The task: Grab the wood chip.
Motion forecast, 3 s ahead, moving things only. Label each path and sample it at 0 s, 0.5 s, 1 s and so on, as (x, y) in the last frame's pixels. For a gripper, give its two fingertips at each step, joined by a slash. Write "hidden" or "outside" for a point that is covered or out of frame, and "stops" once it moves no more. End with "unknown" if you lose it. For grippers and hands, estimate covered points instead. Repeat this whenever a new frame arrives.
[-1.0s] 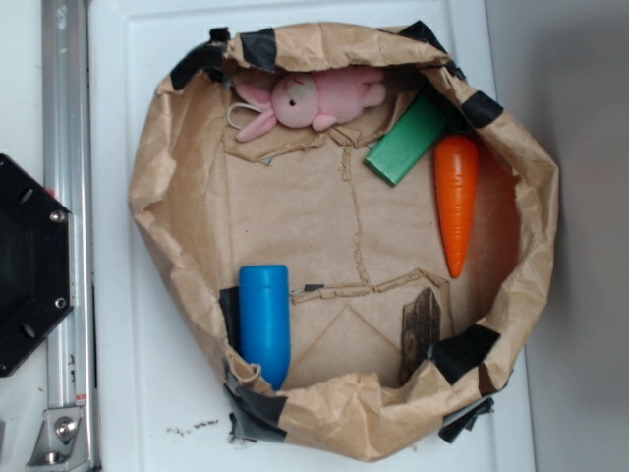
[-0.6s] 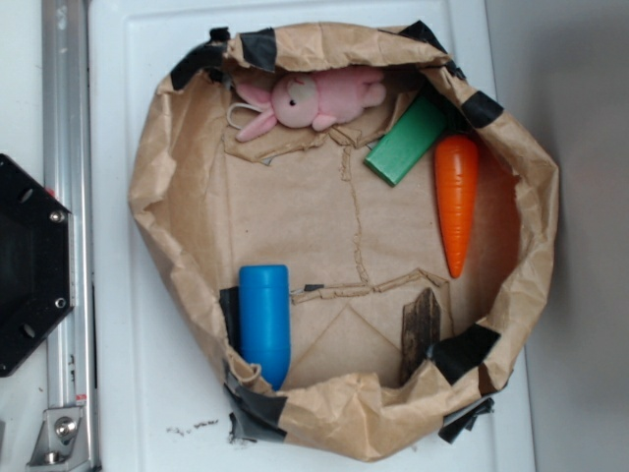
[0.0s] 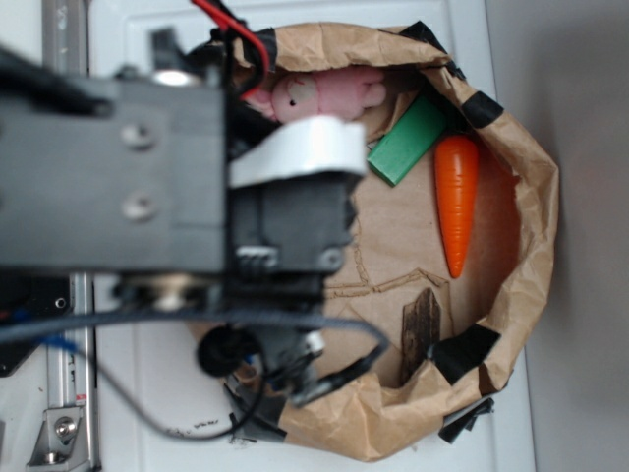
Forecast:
dark brown wood chip: (420, 337) (420, 337) (420, 337) (413, 336) (378, 333) (352, 330) (354, 324)
black robot gripper: (197, 264)/(251, 320) (295, 226)/(354, 280) (357, 257)/(416, 302) (380, 294)/(441, 334) (346, 315)/(399, 350) (334, 319)/(373, 347) (341, 315)/(371, 336)

